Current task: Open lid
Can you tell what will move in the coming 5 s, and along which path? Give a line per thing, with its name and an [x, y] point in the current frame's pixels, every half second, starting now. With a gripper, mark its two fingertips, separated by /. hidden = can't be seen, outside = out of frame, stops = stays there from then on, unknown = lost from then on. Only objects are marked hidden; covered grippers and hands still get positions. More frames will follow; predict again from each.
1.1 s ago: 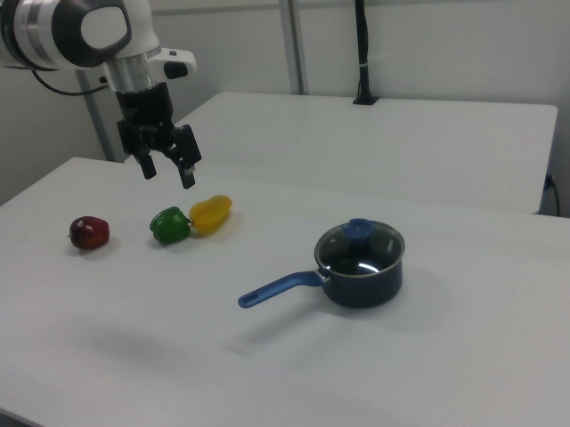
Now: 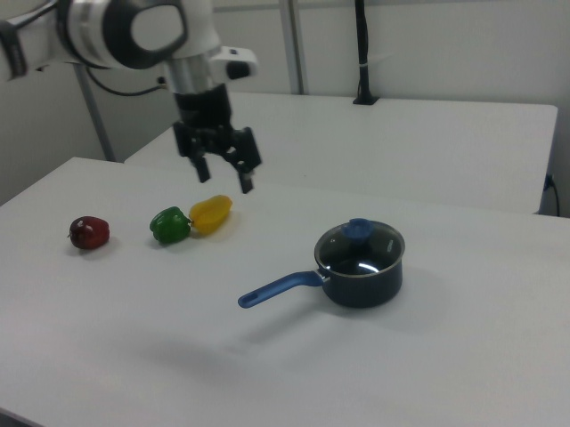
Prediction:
glass lid with blue knob: [359, 247] [359, 247] [359, 247] [359, 247] [359, 247] [358, 247] [358, 244] [358, 239] [382, 244] [416, 306] [450, 365]
gripper: [250, 190]/[212, 181] [341, 202]/[304, 188] [381, 226]/[344, 211] [383, 237]/[346, 223] [384, 238]/[348, 224] [377, 236]/[347, 225] [372, 235]/[349, 227] [373, 226]/[349, 218] [405, 230]/[380, 220] [460, 316]/[432, 300] [471, 354]/[442, 337]

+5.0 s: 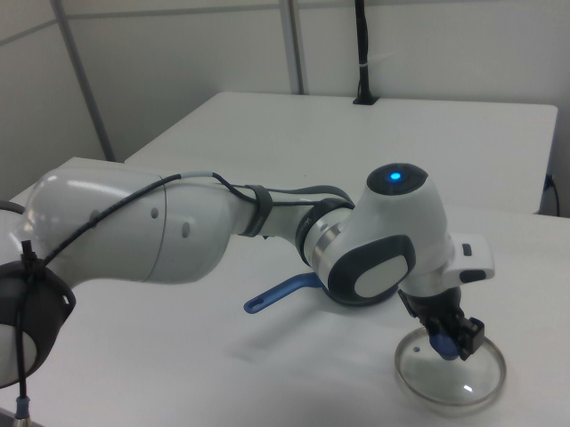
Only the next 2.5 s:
gripper: [471, 354]/[442, 337] [474, 356]/[443, 337] [480, 338]/[436, 313] [381, 216]/[339, 204] [255, 180]/[218, 172] [198, 173]/[162, 166]

